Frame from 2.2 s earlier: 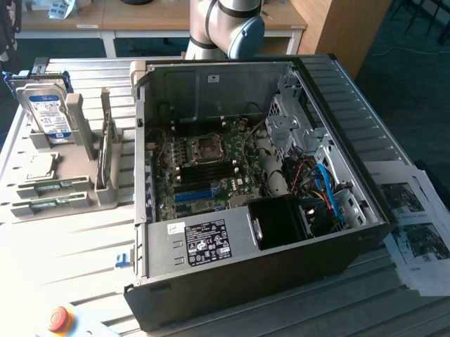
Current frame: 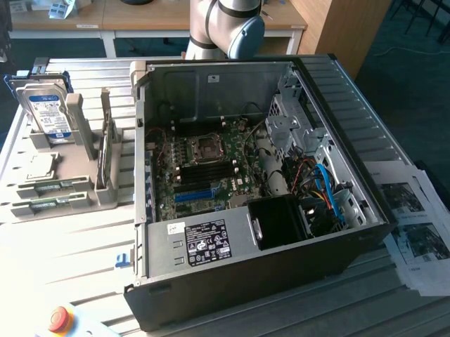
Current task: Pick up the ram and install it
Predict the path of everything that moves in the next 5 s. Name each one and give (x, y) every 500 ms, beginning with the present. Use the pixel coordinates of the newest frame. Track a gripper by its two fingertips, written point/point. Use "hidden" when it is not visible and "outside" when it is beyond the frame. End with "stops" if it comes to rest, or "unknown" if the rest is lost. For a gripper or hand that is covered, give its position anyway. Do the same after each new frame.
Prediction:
black robot gripper: (4, 61)/(9, 54) (4, 61)/(9, 54) (4, 60)/(9, 53) (4, 60)/(9, 53) (12, 68)/(16, 60) (19, 75)/(23, 67) (20, 75)/(24, 67) (20, 75)/(24, 67) (21, 78)/(25, 70) (23, 82)/(28, 74) (25, 85)/(29, 78)

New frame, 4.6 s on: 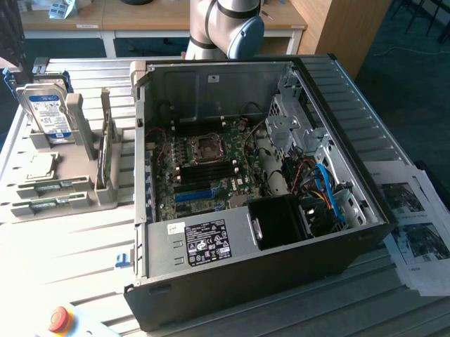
black robot gripper: (24, 83)/(28, 75) (26, 86)/(30, 78) (27, 89)/(31, 82) (29, 92)/(33, 85) (31, 96)/(35, 88) (32, 100)/(36, 92) (38, 112)/(41, 104) (41, 119)/(45, 112) (44, 124)/(47, 117) stops

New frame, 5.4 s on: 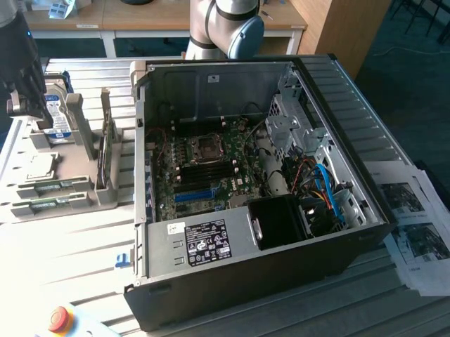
black robot gripper: (45, 128)/(49, 120) (45, 130)/(49, 122) (45, 131)/(49, 123) (45, 131)/(49, 123) (44, 135)/(47, 127) (42, 140)/(46, 131) (41, 145)/(45, 137) (39, 150)/(44, 142) (38, 156)/(42, 147) (37, 159)/(41, 150) (37, 161)/(41, 152)

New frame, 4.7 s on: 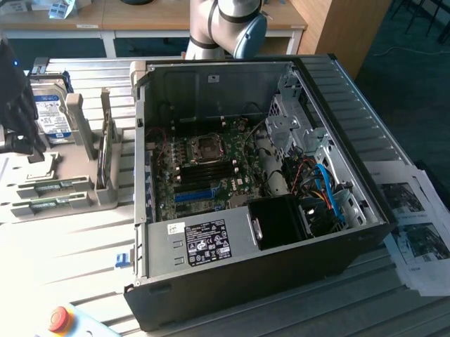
black robot gripper: (37, 161)/(41, 152) (37, 162)/(41, 153) (38, 164)/(42, 155) (39, 168)/(43, 159) (41, 172)/(45, 163) (42, 175)/(46, 166) (43, 176)/(46, 167) (43, 176)/(47, 167) (43, 177)/(47, 168) (44, 178)/(48, 169) (45, 181)/(48, 172)

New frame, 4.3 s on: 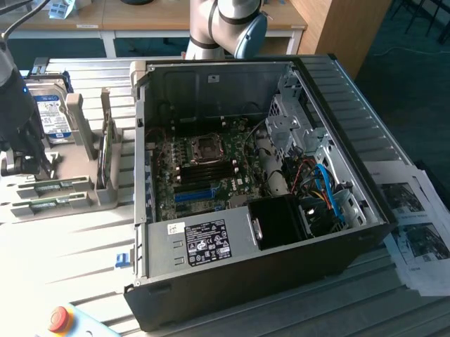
black robot gripper: (44, 178)/(47, 168) (45, 180)/(48, 171) (46, 182)/(49, 173) (47, 184)/(50, 175) (47, 186)/(51, 177) (48, 187)/(51, 178) (48, 187)/(51, 178) (48, 188)/(52, 179) (49, 189)/(52, 180) stops

